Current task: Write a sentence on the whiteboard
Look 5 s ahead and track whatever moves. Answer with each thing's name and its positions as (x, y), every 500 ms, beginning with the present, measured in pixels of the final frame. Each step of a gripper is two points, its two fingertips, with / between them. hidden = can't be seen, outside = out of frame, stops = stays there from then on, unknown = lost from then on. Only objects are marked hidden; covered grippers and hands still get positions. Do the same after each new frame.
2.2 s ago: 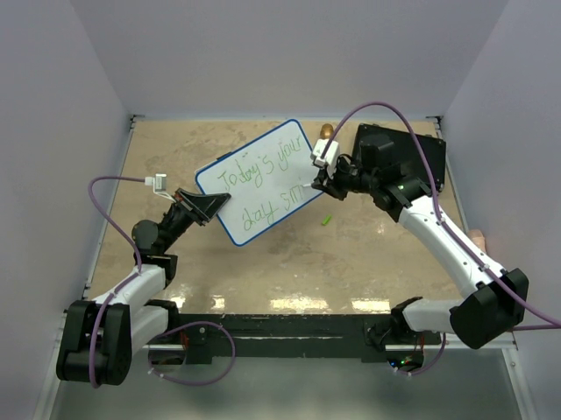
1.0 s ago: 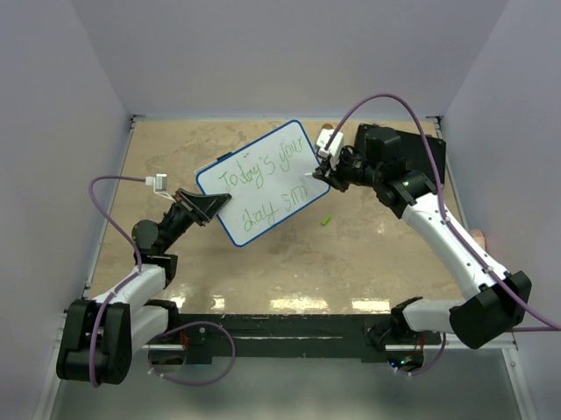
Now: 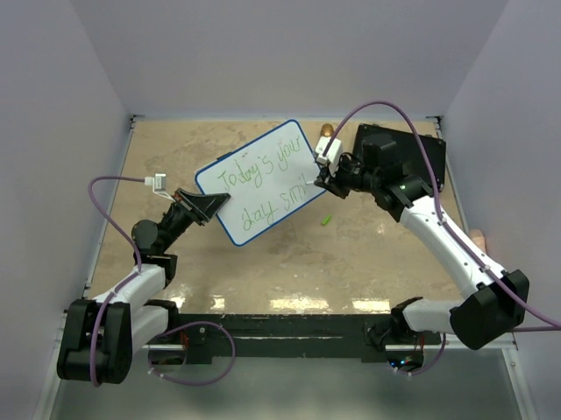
white marker pen: (323, 182) (328, 185) (330, 175) (330, 176) (328, 180) (329, 180) (330, 177) (328, 177) (327, 182) (329, 185) (334, 177)
robot's right gripper: (317, 181)/(318, 178) (321, 188)/(322, 186) (324, 174)/(325, 171) (324, 174)/(325, 171) (322, 179)/(323, 176) (323, 179)/(324, 176) (324, 175)/(325, 172) (321, 174)/(322, 172) (320, 180)/(321, 178) (322, 183)/(323, 180) (329, 174)/(331, 172)

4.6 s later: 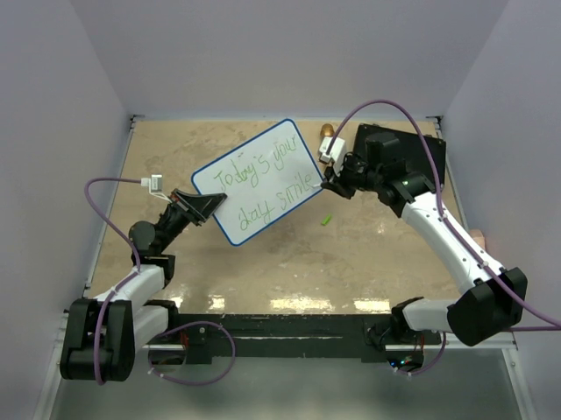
blue-framed whiteboard: (260, 182) (255, 178) (246, 173) (228, 164) (219, 163) (215, 164) (213, 167) (213, 172) stops
white marker pen: (330, 185) (336, 175) (340, 170) (337, 179) (336, 183) stops
robot's left gripper: (224, 194)/(225, 194) (225, 195)/(225, 196) (209, 172)/(210, 172) (193, 166)/(194, 167) (191, 173)/(192, 173) (185, 167)/(185, 167) (186, 176)/(186, 175) (183, 181)/(185, 181) (183, 187)/(186, 188) (173, 182)/(188, 186) (137, 168)/(162, 169)
robot's right gripper: (324, 183)/(325, 180) (330, 164)/(331, 161) (337, 172)/(338, 169) (335, 180)/(336, 177) (334, 181)/(335, 178) stops

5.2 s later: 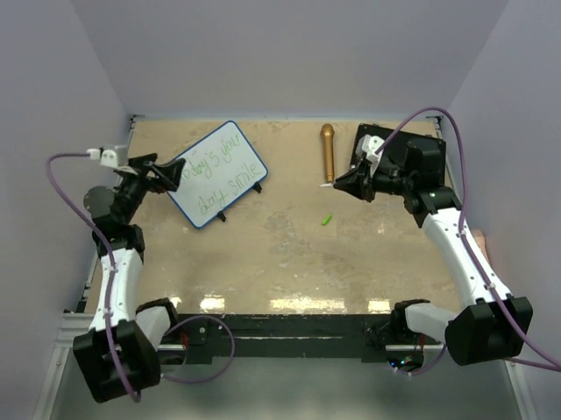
white marker pen: (337, 185) (362, 180) (377, 178) (377, 178) (373, 181) (346, 193) (331, 201) (326, 204) (325, 206) stops
green marker cap: (326, 220) (326, 220) (326, 220) (326, 220) hidden (301, 220) (302, 220) stops
robot's left gripper: (158, 155)/(184, 159) (281, 196)/(301, 208) (319, 209)/(329, 216) (324, 215)/(329, 219) (325, 221)/(325, 221) (296, 226)/(297, 226) (302, 224)/(302, 224) (304, 217)/(304, 218) stops
robot's right gripper: (336, 183)/(337, 180) (373, 172)/(374, 170) (374, 176)/(376, 174) (374, 176)/(375, 175) (374, 176)/(376, 175) (362, 182)/(364, 180) (327, 200)/(328, 198) (322, 204)/(323, 203) (321, 205)/(322, 203) (322, 205)/(322, 203) (318, 209)/(319, 207)

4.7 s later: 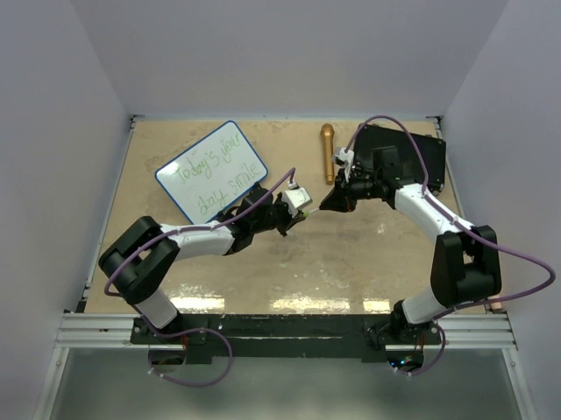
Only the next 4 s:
white marker pen: (323, 207) (323, 208) (325, 204) (326, 204) (324, 212) (325, 226) stops
green marker cap: (303, 215) (305, 216) (309, 210) (310, 211) (309, 223) (309, 234) stops
robot's left gripper: (304, 215)/(304, 216) (306, 217)/(307, 217) (312, 209)/(313, 210) (315, 209)/(315, 210) (293, 184)/(302, 205) (236, 190)/(258, 203) (190, 167)/(223, 174) (175, 165)/(210, 172) (174, 165)/(209, 172)
robot's right gripper: (320, 206)/(321, 205) (317, 209)/(318, 207) (316, 205)/(316, 203) (316, 204)/(317, 202) (316, 214)/(317, 212) (322, 216)/(332, 204) (366, 153)/(398, 133) (385, 129)/(424, 121) (385, 130)/(423, 123)

